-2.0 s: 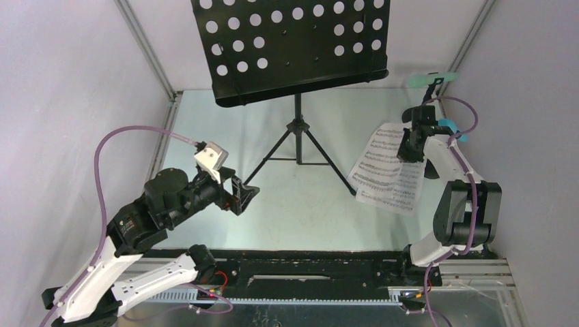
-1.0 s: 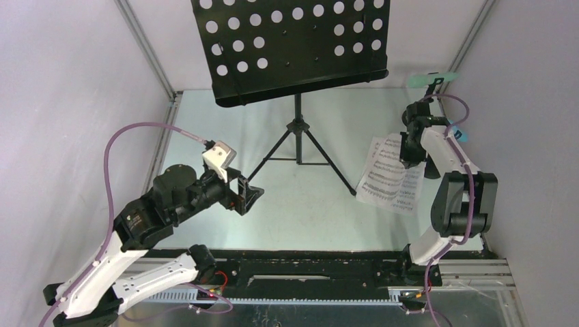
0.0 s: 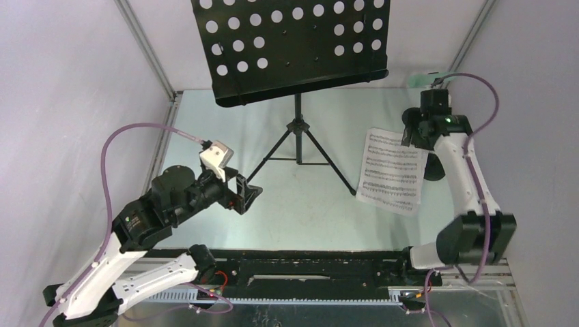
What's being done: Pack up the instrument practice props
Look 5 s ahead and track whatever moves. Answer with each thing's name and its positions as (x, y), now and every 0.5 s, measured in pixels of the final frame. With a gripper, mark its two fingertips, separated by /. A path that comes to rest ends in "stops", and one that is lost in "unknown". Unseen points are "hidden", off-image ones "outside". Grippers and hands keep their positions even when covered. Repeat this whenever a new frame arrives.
black perforated music stand: (292, 58) (292, 58) (292, 58) (292, 58) (292, 58) (292, 58) (292, 58) (293, 56) (265, 60) (238, 69) (228, 73)
robot's left gripper: (239, 172)/(262, 188) (230, 170)/(257, 180) (263, 151)/(287, 162) (281, 128)/(298, 142) (287, 105)/(296, 124) (302, 103)/(303, 116) (305, 109)/(305, 117) (305, 114)/(305, 115) (290, 116)/(291, 116) (268, 120)/(269, 121) (250, 125)/(264, 126)
robot's right gripper: (410, 145)/(433, 149) (385, 143)/(405, 146) (365, 172)/(380, 167) (364, 181)/(380, 176) (364, 187)/(378, 182) (363, 189)/(378, 184) (362, 189)/(377, 185) (362, 190)/(377, 185) (361, 193)/(375, 189) (358, 191)/(372, 188) (346, 190)/(359, 188)

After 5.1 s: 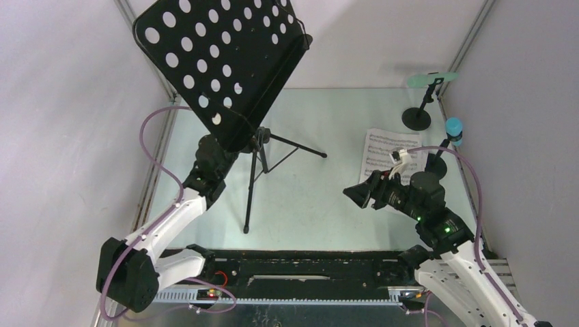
black perforated music stand: (227, 73) (227, 73) (228, 73) (233, 72) (239, 73) (247, 76) (253, 79) stops
robot's left gripper: (246, 126)/(262, 127) (252, 123)/(266, 129) (257, 120)/(268, 127) (265, 122)/(267, 123) (272, 125)/(273, 126) (283, 132)/(284, 133) stops
robot's right gripper: (344, 190)/(357, 187) (338, 192)/(351, 189) (332, 193)/(345, 190) (329, 194)/(342, 190) (329, 192)/(343, 189) (321, 183)/(335, 182) (300, 157)/(307, 163) (286, 148)/(289, 156) (283, 145)/(284, 151) (282, 147)/(284, 151) (281, 151)/(284, 149)

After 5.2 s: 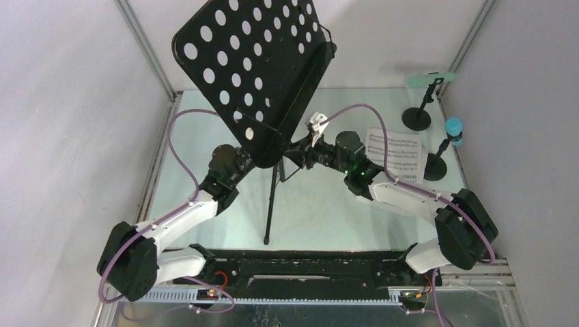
robot's right gripper: (282, 152)/(286, 148) (285, 152)/(287, 146) (283, 154)/(290, 137) (304, 149)/(320, 144) (297, 145)/(303, 157) (291, 145)/(293, 156) (290, 147)/(291, 152) (285, 147)/(287, 149) (284, 152)/(288, 148) (289, 153)/(293, 147) (297, 150)/(310, 144)

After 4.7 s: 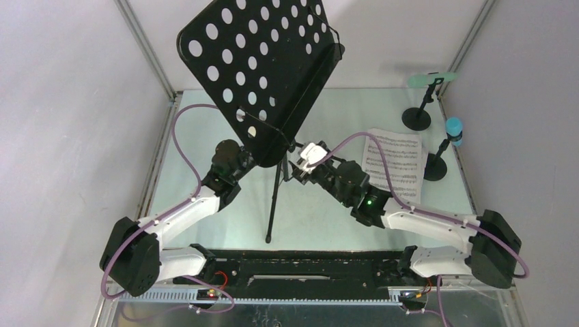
robot's right gripper: (290, 160)/(304, 144) (302, 146)/(312, 150) (290, 145)/(295, 156) (290, 145)/(293, 154) (288, 148)/(289, 151) (286, 149)/(290, 148) (287, 149)/(290, 144) (289, 152)/(311, 136) (299, 143)/(312, 148) (287, 148)/(291, 159) (290, 146)/(293, 154)

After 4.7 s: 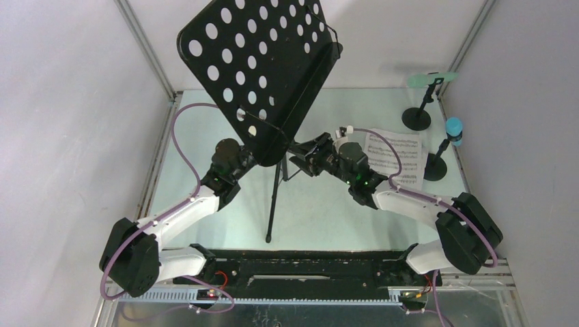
black perforated music stand: (261, 77) (261, 77) (260, 77) (260, 77) (261, 79) (261, 79) (261, 79) (261, 79) (262, 79) (267, 78) (277, 78)
robot's left gripper: (289, 135)/(290, 136) (289, 135)/(290, 136) (288, 134)/(289, 135) (289, 135)/(290, 135) (290, 136)/(292, 137) (277, 136)/(298, 148) (253, 163)/(275, 170) (268, 181)/(287, 188) (274, 184)/(287, 189) (282, 181)/(284, 182) (287, 181)/(289, 182)
robot's right gripper: (288, 147)/(291, 157) (290, 147)/(291, 150) (287, 149)/(290, 150) (288, 151)/(291, 146) (287, 154)/(290, 147) (309, 166)/(327, 148) (316, 170)/(330, 153) (300, 154)/(311, 137) (300, 150)/(304, 142) (303, 149)/(306, 145) (309, 159)/(312, 157)

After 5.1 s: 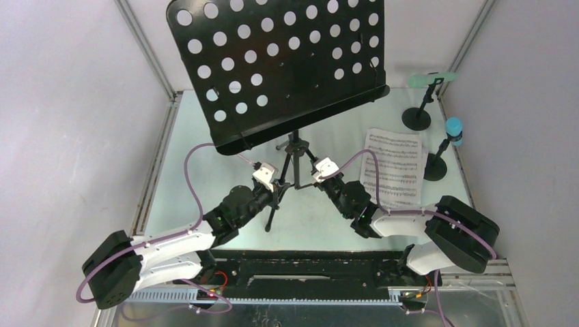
black perforated music stand: (280, 78) (257, 75) (279, 79) (303, 86) (311, 91) (311, 91) (304, 91) (312, 87) (312, 88) (310, 94) (315, 95)
robot's left gripper: (288, 182)/(289, 183) (285, 181)/(286, 182) (289, 183)/(291, 184) (296, 187)/(297, 188) (300, 190)/(301, 191) (301, 190)/(302, 191) (300, 189)/(304, 194) (287, 189)/(304, 207) (289, 190)/(306, 206) (300, 197)/(303, 201) (291, 194)/(307, 211)
robot's right gripper: (310, 160)/(313, 158) (305, 163)/(308, 161) (304, 170)/(307, 168) (307, 181)/(313, 177) (298, 202)/(319, 187) (296, 180)/(321, 169) (288, 167)/(312, 159) (288, 165)/(306, 159) (288, 168)/(306, 161) (285, 173)/(308, 165) (291, 173)/(302, 169)

